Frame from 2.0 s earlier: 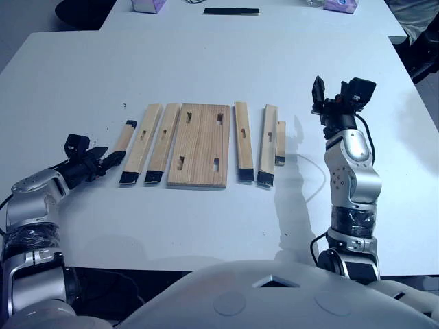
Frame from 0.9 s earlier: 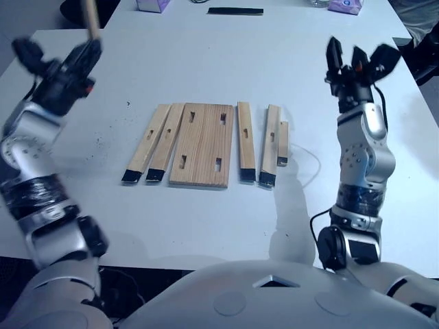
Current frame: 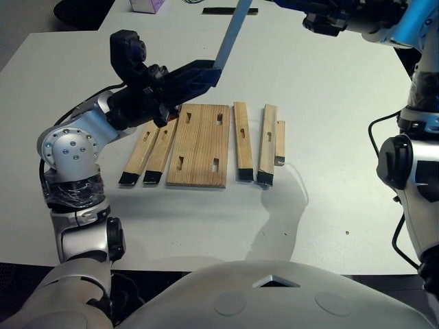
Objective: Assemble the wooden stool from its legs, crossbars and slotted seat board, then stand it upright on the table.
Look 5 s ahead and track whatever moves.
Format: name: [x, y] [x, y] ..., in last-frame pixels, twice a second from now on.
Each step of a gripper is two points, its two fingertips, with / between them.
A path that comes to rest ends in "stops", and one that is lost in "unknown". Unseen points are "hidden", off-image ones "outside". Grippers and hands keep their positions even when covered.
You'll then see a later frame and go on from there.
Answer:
short wooden crossbar: [233, 34] [238, 43] [252, 68] [265, 94] [279, 120] [279, 121] [278, 121] [277, 121] stops
left gripper: [215, 61]/[222, 71] [218, 73]/[224, 83] [179, 64]/[188, 68] [140, 56]/[152, 53] [102, 47]/[117, 38] [119, 57]/[135, 50] [127, 65]/[143, 58] [133, 68]/[149, 62] [140, 68]/[156, 63] stops
right gripper: [272, 0]/[276, 0] [254, 1]/[259, 0] [261, 39]/[265, 35] [267, 78]/[270, 70] [273, 117]/[275, 105] [273, 118]/[275, 106] [272, 119]/[274, 107] [270, 119]/[272, 107] [268, 122]/[270, 111] [271, 132]/[274, 118] [277, 135]/[281, 116]

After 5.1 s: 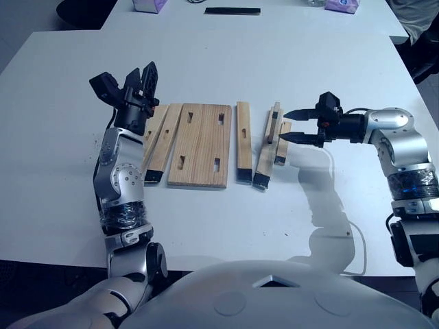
left gripper: [138, 67]/[153, 62] [134, 75]/[147, 67] [131, 75]/[143, 66] [129, 67]/[141, 57] [130, 65]/[142, 56] [132, 66]/[145, 58] [131, 71]/[143, 62] [129, 75]/[142, 66] [129, 79]/[142, 70] stops
right gripper: [279, 136]/[283, 116] [287, 88]/[295, 66] [270, 50]/[284, 36] [248, 70]/[265, 56] [245, 62]/[264, 48] [251, 42]/[272, 27] [251, 114]/[265, 96] [251, 186]/[258, 165] [251, 187]/[256, 166] [253, 193]/[254, 170] [255, 193]/[254, 169]

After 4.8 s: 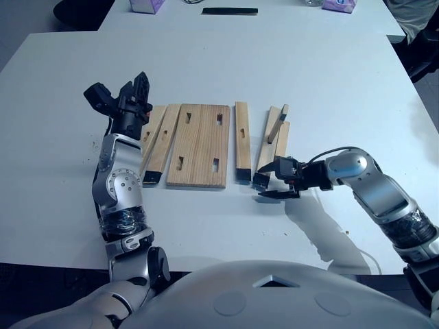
short wooden crossbar: [278, 124] [278, 124] [272, 122] [271, 116] [274, 113] [271, 112] [262, 111] hidden hidden hidden hidden
slotted wooden leg: [268, 147] [268, 147] [268, 145] [269, 139] [269, 137] [266, 136] [261, 134] [262, 84] [268, 1] hidden [286, 6]
left gripper: [131, 81]/[144, 72] [131, 80]/[143, 71] [133, 81]/[145, 72] [129, 85]/[141, 76] [133, 96]/[146, 88] [139, 102]/[152, 93] [144, 102]/[157, 93] [142, 66]/[153, 58] [134, 7]/[143, 1] [182, 0]/[195, 0] [216, 0]/[230, 0]
right gripper: [258, 194]/[257, 171] [251, 191]/[250, 167] [258, 191]/[256, 169] [264, 158]/[274, 138] [262, 151]/[280, 137] [259, 154]/[277, 145] [258, 152]/[272, 145] [260, 99]/[275, 95] [265, 14]/[283, 12] [300, 5]/[316, 2] [292, 33]/[306, 21]

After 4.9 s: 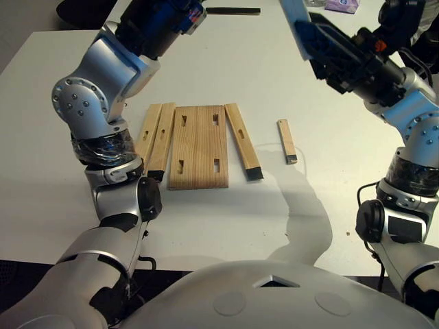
short wooden crossbar: hidden [292, 1] [294, 14] [294, 14] [291, 15] [288, 16] [281, 15] [272, 13] [264, 12] [230, 36] [198, 125]
slotted wooden leg: [290, 2] [270, 24] [247, 53] [245, 53] [244, 53] [244, 53] [240, 52] [236, 49] [233, 47] [202, 66] [151, 123]
left gripper: [209, 0]/[223, 0] [244, 0]/[258, 0] [252, 0]/[265, 2] [252, 5]/[263, 10] [239, 3]/[251, 6] [226, 1]/[239, 2] [220, 0]/[234, 0] [223, 0]/[237, 0] [220, 0]/[233, 0] [199, 22]/[209, 25] [173, 108]/[174, 125]
right gripper: [295, 23]/[310, 12] [280, 74]/[292, 58] [276, 102]/[283, 82] [277, 104]/[283, 84] [276, 103]/[282, 85] [276, 102]/[281, 85] [274, 100]/[279, 85] [274, 95]/[279, 83] [277, 86]/[283, 75] [282, 69]/[291, 62] [306, 70]/[321, 64]

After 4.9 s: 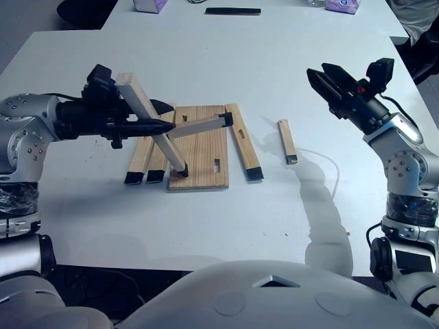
short wooden crossbar: [199, 126] [193, 123] [188, 119] [196, 126] [207, 136] [207, 137] [208, 138] [208, 141] [208, 143] stops
slotted wooden leg: [152, 124] [146, 120] [140, 116] [149, 122] [160, 131] [163, 135] [165, 138] [164, 140] [163, 146] [161, 150] [161, 150]
left gripper: [174, 108]/[176, 126] [168, 105]/[170, 123] [162, 101]/[164, 120] [171, 108]/[173, 127] [183, 117]/[185, 136] [184, 121]/[187, 140] [184, 125]/[189, 144] [185, 127]/[189, 148] [173, 148]/[178, 170] [142, 167]/[152, 187] [121, 142]/[134, 155]
right gripper: [307, 69]/[322, 64] [302, 72]/[316, 66] [296, 75]/[309, 67] [295, 76]/[308, 68] [294, 76]/[307, 69] [290, 79]/[302, 71] [285, 81]/[297, 74] [281, 84]/[293, 78] [280, 81]/[293, 76] [280, 82]/[293, 78] [291, 81]/[305, 78]

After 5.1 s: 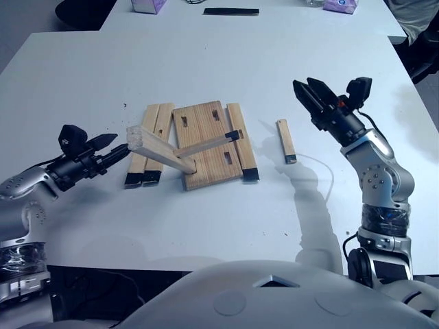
slotted wooden leg: [143, 145] [141, 145] [138, 146] [120, 98] [92, 18] [159, 2] [214, 2] [235, 8] [240, 24] [246, 29] [262, 72]
left gripper: [118, 135]/[132, 147] [122, 142]/[137, 152] [125, 150]/[143, 156] [113, 109]/[131, 111] [90, 35]/[108, 33] [152, 9]/[170, 15] [195, 5]/[215, 33] [204, 38]/[220, 70] [207, 54]/[221, 84] [211, 61]/[221, 93] [145, 55]/[162, 65]
right gripper: [294, 80]/[307, 77] [293, 87]/[307, 85] [292, 93]/[306, 93] [299, 74]/[316, 73] [309, 39]/[333, 34] [304, 14]/[325, 11] [295, 0]/[309, 0] [283, 0]/[295, 0] [279, 0]/[290, 0] [279, 0]/[290, 0] [268, 49]/[273, 33]

